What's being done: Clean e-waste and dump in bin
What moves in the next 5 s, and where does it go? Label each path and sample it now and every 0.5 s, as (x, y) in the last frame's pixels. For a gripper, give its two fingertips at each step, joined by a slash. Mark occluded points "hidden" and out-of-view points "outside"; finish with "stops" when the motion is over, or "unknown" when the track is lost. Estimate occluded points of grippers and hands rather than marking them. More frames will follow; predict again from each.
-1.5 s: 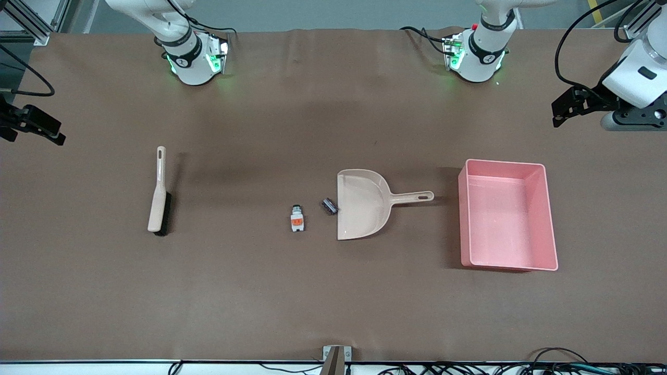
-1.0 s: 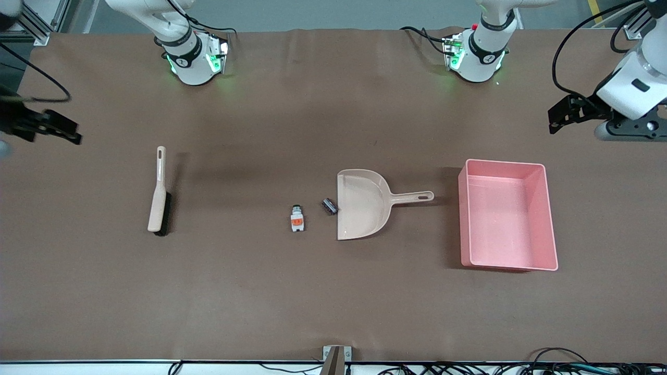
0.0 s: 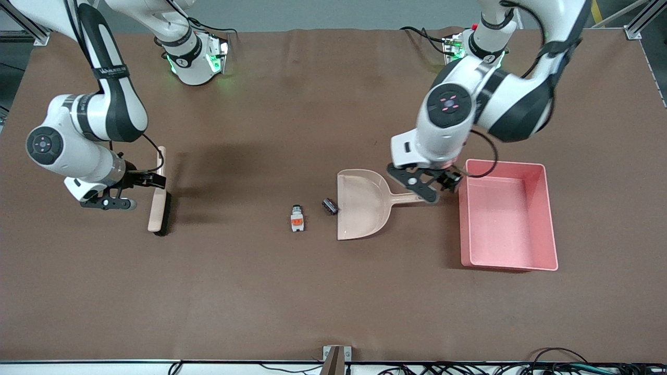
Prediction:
beige hand brush: (159, 196) (159, 196) (159, 196) (159, 195) (165, 194) (208, 194) (251, 192) (275, 195) (289, 194) (294, 194) (308, 194)
white and orange push-button switch: (297, 219) (297, 219) (297, 219) (297, 219) (297, 219) (297, 219) (297, 219) (297, 219) (298, 219) (302, 219) (316, 218)
robot's left gripper: (414, 168)/(443, 187) (394, 173)/(408, 196) (401, 186)/(408, 208) (399, 191)/(402, 212) (399, 191)/(401, 211) (397, 194)/(399, 210) (397, 197)/(398, 208) (398, 199)/(399, 208) (397, 199)/(398, 208) (395, 198)/(396, 207) (391, 195)/(392, 204)
robot's right gripper: (133, 185)/(162, 186) (143, 193)/(170, 194) (141, 194)/(167, 195) (149, 194)/(164, 195) (156, 194)/(168, 195) (203, 193)/(215, 194) (254, 189)/(266, 191) (270, 194)/(281, 197) (285, 193)/(296, 196) (290, 192)/(301, 194) (303, 192)/(315, 194)

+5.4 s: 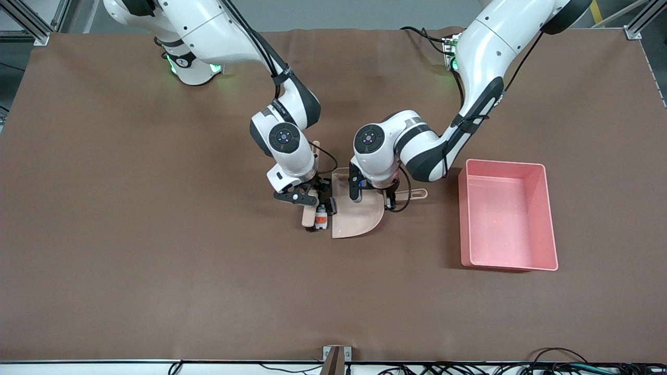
beige hand brush: (313, 191) (325, 186) (334, 183) (297, 198) (238, 208) (189, 207) (172, 198) stops
beige dustpan: (366, 201) (364, 201) (361, 201) (355, 207) (356, 215) (398, 224) (456, 230) (483, 231) (507, 232) (513, 229) (522, 226)
white and orange push-button switch: (321, 217) (334, 213) (346, 210) (339, 216) (338, 225) (381, 234) (439, 240) (466, 241) (490, 242) (496, 240) (506, 236)
dark cylindrical capacitor: (330, 206) (344, 201) (356, 196) (355, 203) (364, 208) (408, 215) (462, 218) (488, 220) (511, 222) stops
robot's left gripper: (391, 195)/(392, 204) (388, 195)/(388, 204) (387, 195)/(388, 204) (381, 202)/(382, 211) (380, 209)/(381, 218) (433, 218)/(435, 229) (504, 224)/(507, 236) (549, 226)/(552, 237) (545, 226)/(549, 238) (548, 223)/(552, 235) (562, 213)/(566, 225)
robot's right gripper: (308, 189)/(320, 191) (322, 183)/(334, 182) (325, 181)/(337, 179) (295, 194)/(308, 194) (232, 210)/(246, 210) (175, 204)/(188, 207) (168, 194)/(180, 196) (163, 193)/(175, 195) (166, 193)/(178, 195) (160, 194)/(181, 196) (127, 196)/(157, 199)

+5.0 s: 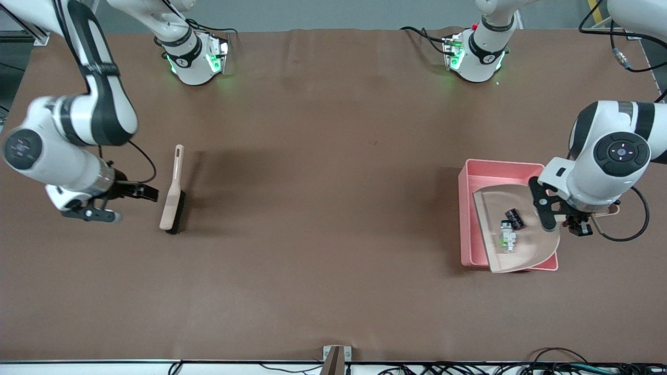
beige dustpan: (523, 226) (540, 215) (551, 212) (558, 215) (566, 219) (553, 226) (499, 228) (440, 222) (408, 213) (379, 206) (367, 204)
white and orange push-button switch: (508, 235) (520, 225) (518, 225) (502, 234) (487, 243) (487, 243) hidden (487, 243) stops
dark cylindrical capacitor: (515, 219) (525, 212) (520, 210) (494, 219) (469, 227) (469, 227) (469, 227) hidden hidden (469, 227) (469, 227)
robot's left gripper: (563, 213)/(568, 225) (579, 208)/(582, 219) (592, 208)/(593, 219) (602, 212)/(603, 224) (610, 215)/(611, 227) (604, 223)/(605, 235) (534, 224)/(537, 235) (458, 214)/(460, 225) (423, 206)/(424, 216) (406, 200)/(407, 210) (393, 198)/(394, 207)
robot's right gripper: (123, 194)/(154, 198) (78, 156)/(115, 159) (28, 131)/(71, 135) (21, 128)/(67, 130) (15, 128)/(63, 130) (20, 126)/(67, 127) stops

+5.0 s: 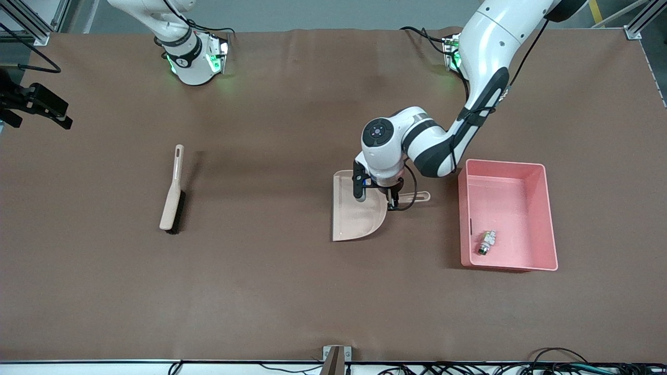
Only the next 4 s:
robot's left gripper: (394, 198)/(394, 207) (392, 198)/(393, 207) (392, 196)/(393, 211) (412, 197)/(427, 224) (485, 205)/(520, 231) (537, 176)/(581, 191) (556, 146)/(599, 152) (542, 125)/(585, 127) (541, 125)/(584, 126)

